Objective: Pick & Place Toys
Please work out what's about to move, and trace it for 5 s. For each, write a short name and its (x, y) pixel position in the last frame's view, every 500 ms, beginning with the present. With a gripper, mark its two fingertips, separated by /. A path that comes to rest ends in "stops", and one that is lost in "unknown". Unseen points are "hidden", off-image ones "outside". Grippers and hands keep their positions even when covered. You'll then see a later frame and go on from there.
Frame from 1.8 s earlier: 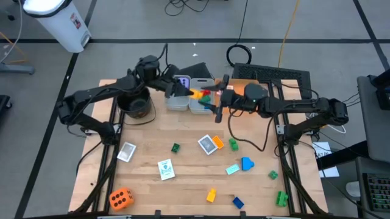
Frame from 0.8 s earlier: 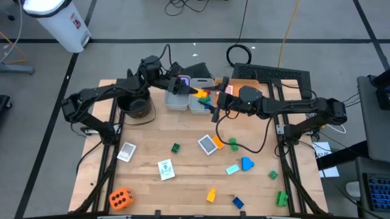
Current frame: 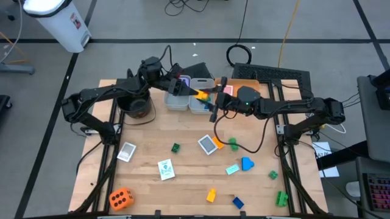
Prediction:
yellow toy block: (200, 94) (200, 94) (201, 93) (202, 89) (206, 77) (204, 82) (203, 87) (202, 91) hidden hidden hidden
robot's left gripper: (198, 94)/(198, 94) (198, 93)/(198, 93) (199, 91)/(198, 91) (193, 80)/(191, 81) (183, 64)/(178, 64) (177, 64)/(172, 65) (159, 57)/(152, 62) (162, 60)/(155, 64) (163, 62)/(156, 65) (166, 64)/(161, 67) (167, 64)/(161, 67)
robot's right gripper: (197, 98)/(199, 91) (197, 98)/(199, 91) (197, 97)/(199, 90) (199, 91)/(201, 85) (204, 75)/(207, 70) (193, 76)/(195, 72) (191, 81)/(193, 77) (196, 95)/(198, 91) (199, 101)/(200, 97) (200, 104)/(201, 100) (202, 107)/(202, 103)

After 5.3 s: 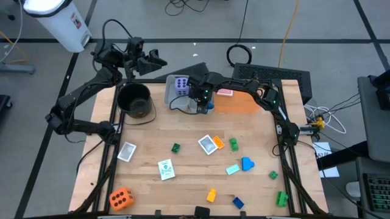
robot's left gripper: (167, 64)/(161, 67) (167, 64)/(162, 68) (167, 64)/(162, 68) (167, 64)/(162, 68) (163, 61)/(158, 65) (154, 71)/(152, 76) (153, 94)/(151, 100) (138, 117)/(140, 120) (134, 129)/(139, 132) (134, 148)/(140, 151) (118, 150)/(126, 152)
robot's right gripper: (201, 107)/(202, 103) (201, 108)/(201, 103) (200, 109)/(201, 102) (200, 105)/(201, 98) (193, 92)/(196, 86) (184, 91)/(187, 85) (193, 101)/(194, 95) (195, 103)/(195, 96) (193, 110)/(193, 103) (195, 123)/(193, 116) (195, 125)/(193, 118)

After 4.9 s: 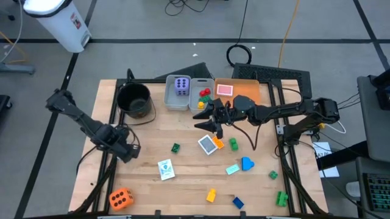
white and grey card box: hidden (127, 152) (127, 152) (127, 152) (127, 152) (127, 152) (127, 152) (128, 152) (134, 154) (141, 155) (141, 155)
robot's left gripper: (118, 150)/(126, 152) (117, 149)/(126, 152) (116, 150)/(132, 153) (118, 150)/(133, 151) (126, 147)/(140, 149) (124, 147)/(137, 154) (121, 149)/(134, 158) (129, 153)/(141, 162) (140, 154)/(151, 163) (135, 149)/(147, 157) (135, 145)/(146, 154)

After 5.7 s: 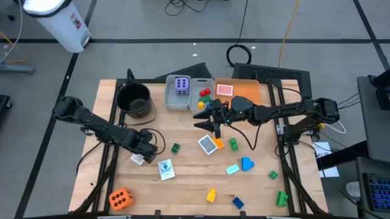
white and grey card box: (141, 155) (140, 156) (141, 157) (141, 157) (141, 157) (141, 157) (141, 157) (146, 156) (150, 156) (157, 155) (168, 152)
robot's left gripper: (136, 145)/(147, 154) (134, 150)/(146, 158) (134, 153)/(146, 161) (135, 153)/(147, 161) (135, 153)/(146, 161) (135, 154)/(146, 161) (136, 154)/(146, 160) (137, 154)/(147, 160) (144, 153)/(153, 161) (157, 148)/(165, 156) (171, 136)/(176, 143)

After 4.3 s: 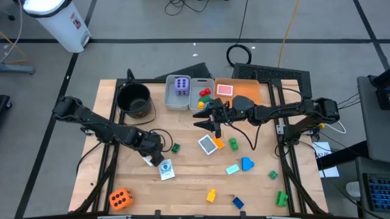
white and grey card box: (152, 156) (163, 153) (172, 151) (172, 151) (172, 151) (172, 151) (172, 151) (172, 152) (173, 153) stops
robot's left gripper: (150, 151)/(158, 159) (168, 141)/(174, 148) (170, 134)/(175, 140) (169, 136)/(174, 145) (171, 143)/(177, 154) (167, 140)/(174, 152) (164, 141)/(173, 152) (166, 143)/(174, 154) (167, 147)/(175, 158) (166, 149)/(173, 160) (164, 149)/(171, 160)
robot's right gripper: (194, 124)/(193, 117) (197, 130)/(194, 122) (200, 126)/(198, 117) (200, 126)/(198, 117) (200, 127)/(199, 119) (202, 130)/(201, 122) stops

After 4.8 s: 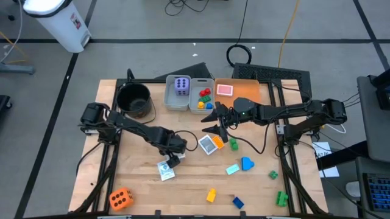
white and grey card box: (174, 155) (175, 155) (176, 154) (176, 146) (175, 130) (179, 123) stops
robot's left gripper: (165, 149)/(172, 161) (166, 149)/(172, 159) (166, 150)/(172, 159) (165, 143)/(172, 153) (166, 130)/(173, 139) (171, 122)/(178, 132) (172, 122)/(178, 132) (172, 121)/(178, 132) (171, 122)/(178, 133) (170, 120)/(177, 130) (164, 102)/(172, 110)
robot's right gripper: (202, 130)/(201, 122) (202, 130)/(201, 122) (202, 130)/(201, 122) (203, 126)/(202, 119) (202, 125)/(202, 122) (194, 126)/(195, 126) (187, 122)/(188, 123) stops

